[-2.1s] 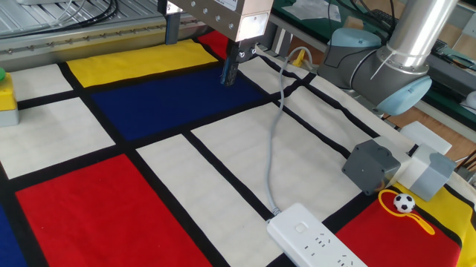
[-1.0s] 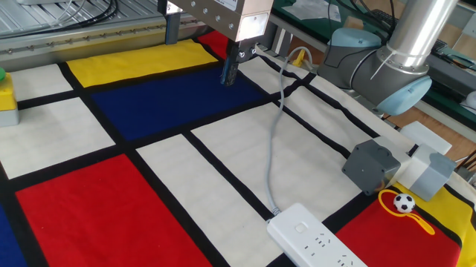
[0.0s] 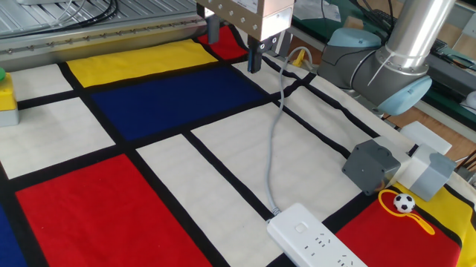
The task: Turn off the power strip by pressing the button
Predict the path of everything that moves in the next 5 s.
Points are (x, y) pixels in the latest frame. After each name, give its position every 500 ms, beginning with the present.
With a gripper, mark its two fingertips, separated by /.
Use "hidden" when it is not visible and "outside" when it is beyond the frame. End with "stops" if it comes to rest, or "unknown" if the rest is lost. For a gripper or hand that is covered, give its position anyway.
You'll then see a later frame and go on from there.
robot gripper: (213, 43)/(252, 72) (223, 48)/(247, 67) (232, 55)/(241, 62) (239, 62)/(242, 65) (244, 71)/(248, 74) (250, 79)/(254, 82) (252, 82)/(263, 89) (248, 80)/(272, 95) (244, 79)/(277, 101) stops

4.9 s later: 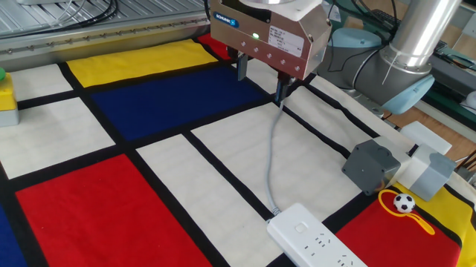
robot gripper: (242, 80)/(279, 102) (239, 79)/(277, 100) (236, 77)/(274, 99) (241, 96)/(282, 124) (247, 121)/(292, 156) (254, 145)/(302, 188) (259, 164)/(304, 212) (262, 171)/(306, 217) (262, 175)/(311, 218) (261, 178)/(315, 216) (260, 181)/(318, 213)

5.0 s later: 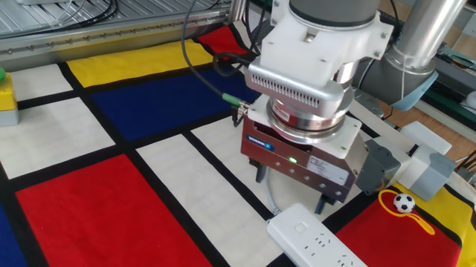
robot gripper: (260, 181)/(318, 213) (261, 179)/(322, 208) (269, 187)/(334, 215) (280, 175)/(340, 205) (284, 188)/(344, 211) (279, 187)/(337, 209) (263, 164)/(315, 194) (253, 151)/(302, 187) (250, 157)/(300, 195) (247, 169)/(304, 206) (277, 187)/(354, 199)

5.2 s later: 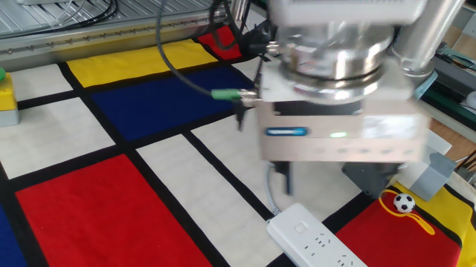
robot gripper: (289, 194)/(374, 197) (295, 179)/(385, 184) (266, 131)/(330, 164) (256, 135)/(313, 170) (247, 139)/(296, 177) (243, 141)/(291, 179) (241, 143)/(289, 180) (239, 145)/(288, 182) (258, 113)/(326, 145) (281, 79)/(358, 109) (320, 75)/(408, 97)

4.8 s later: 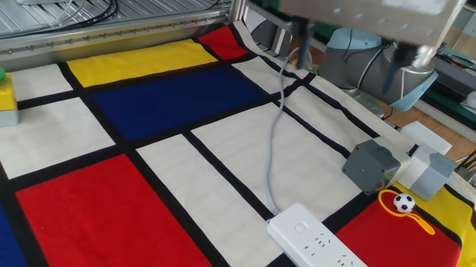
robot gripper: (301, 68)/(385, 93) (347, 86)/(443, 102) (358, 107)/(457, 114) (370, 128)/(470, 126) (343, 125)/(436, 128) (267, 97)/(338, 123) (260, 108)/(317, 144) (253, 127)/(303, 166) (254, 149)/(313, 182) (260, 159)/(322, 187) (250, 146)/(305, 181)

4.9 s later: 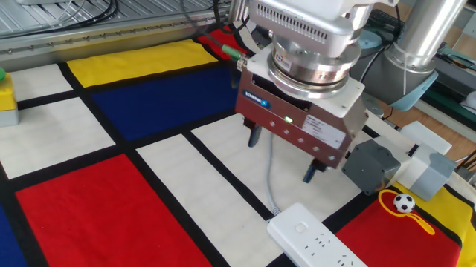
robot gripper: (251, 146)/(306, 182) (250, 148)/(306, 181) (262, 167)/(328, 188) (249, 151)/(308, 181) (246, 137)/(298, 171) (251, 123)/(301, 160) (253, 116)/(301, 153) (253, 128)/(308, 158) (247, 119)/(297, 152) (241, 106)/(290, 139) (236, 106)/(286, 138)

